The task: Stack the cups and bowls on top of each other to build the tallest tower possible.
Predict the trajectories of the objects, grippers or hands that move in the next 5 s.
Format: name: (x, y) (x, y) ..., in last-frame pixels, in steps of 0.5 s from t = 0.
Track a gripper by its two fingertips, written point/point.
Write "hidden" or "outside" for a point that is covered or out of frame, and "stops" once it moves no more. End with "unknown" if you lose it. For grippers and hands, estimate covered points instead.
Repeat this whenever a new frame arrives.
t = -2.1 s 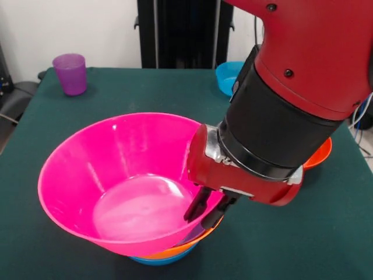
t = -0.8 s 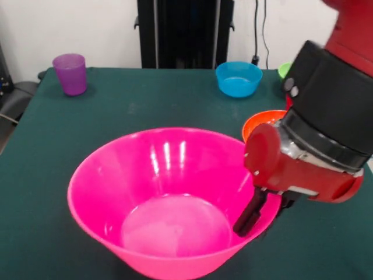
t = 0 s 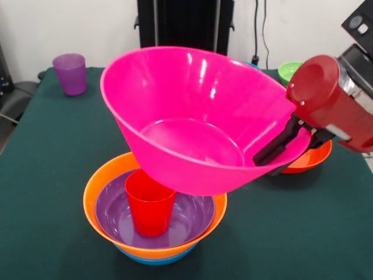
large pink bowl: (199, 121) (198, 127) (176, 162) (171, 192) (197, 195) (203, 186) (180, 156) (140, 134) (130, 142) (134, 147) (147, 148)
gripper: (270, 171)/(269, 171) (279, 172)/(277, 172) (263, 198)/(262, 198) (248, 225)/(246, 225) (274, 223)/(272, 223) (284, 214)/(283, 214) (265, 188)/(263, 188) (230, 167)/(229, 167) (213, 172)/(212, 172) (207, 178)/(205, 178) (216, 175)/(215, 175)

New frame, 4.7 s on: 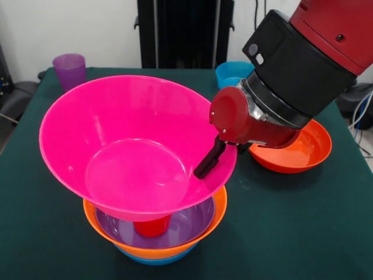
large pink bowl: (138, 148) (153, 148) (166, 151) (146, 171) (126, 178) (128, 171) (144, 166) (151, 164) (137, 164) (122, 167) (128, 169)
gripper: (210, 177)/(209, 177) (225, 174)/(224, 174) (234, 175)/(233, 175) (225, 192)/(224, 192) (199, 198)/(198, 198) (195, 192)/(194, 192) (214, 187)/(213, 187) (221, 185)/(220, 185) (205, 186)/(204, 186) (192, 189)/(192, 189) (193, 191)/(192, 191)

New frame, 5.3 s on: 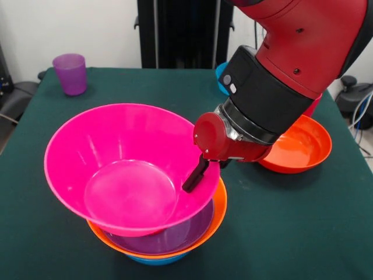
large pink bowl: (132, 170) (135, 169) (133, 166) (132, 163) (138, 163) (148, 163) (155, 163) (157, 163) (157, 163) (156, 164) (148, 167)
bright red cup: (149, 203) (149, 203) (149, 203) (149, 203) (147, 204) (143, 209) (141, 210) (140, 211) (140, 211) (141, 211) (144, 211)
gripper: (197, 190)/(196, 190) (199, 187)/(198, 187) (199, 186)/(198, 186) (195, 183)/(194, 183) (204, 182)/(203, 182) (212, 182)/(211, 182) (219, 181)/(219, 181) (219, 181)/(219, 181) (219, 181)/(219, 181) (219, 182)/(218, 182) (210, 186)/(210, 186)

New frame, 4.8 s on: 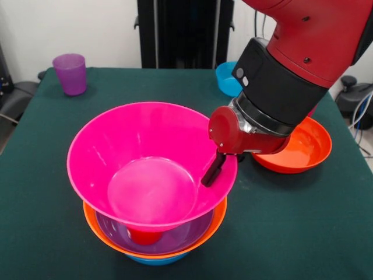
large pink bowl: (152, 166) (144, 168) (143, 167) (143, 167) (143, 167) (145, 169) stops
gripper: (216, 184)/(216, 184) (209, 186)/(208, 186) (209, 185)/(208, 185) (209, 185)/(208, 185) (209, 185)/(208, 185) (210, 185)/(207, 185) (220, 185)/(197, 186) (220, 185)/(198, 186) (221, 185)/(198, 185) (227, 179)/(204, 179) (233, 168)/(209, 166)

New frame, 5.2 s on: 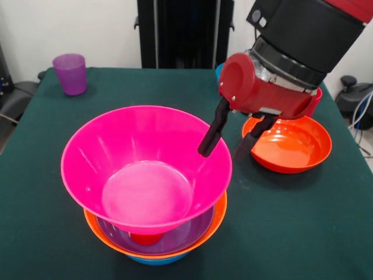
gripper: (240, 157)/(214, 154) (254, 132)/(227, 127) (284, 115)/(256, 111) (341, 98)/(314, 95) outside outside outside outside outside/(359, 126) (352, 108)/(331, 113) (335, 98)/(315, 102)

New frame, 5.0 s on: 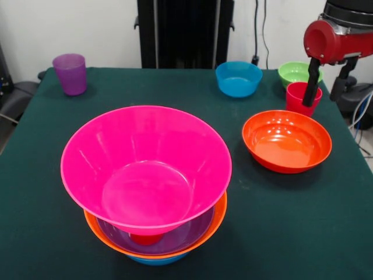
crimson cup: (303, 100) (303, 100) (303, 100) (303, 100) (303, 100) (303, 100) (303, 100) (303, 100) (303, 100) (297, 96) (292, 93)
gripper: (336, 99)/(316, 104) (332, 89)/(315, 94) (337, 78)/(323, 82) (329, 74)/(316, 78) (321, 77)/(308, 80) (314, 83)/(301, 86) (307, 83)/(294, 86) (303, 88)/(291, 90) (300, 94)/(288, 96) (292, 97)/(280, 98) (289, 97)/(278, 98)

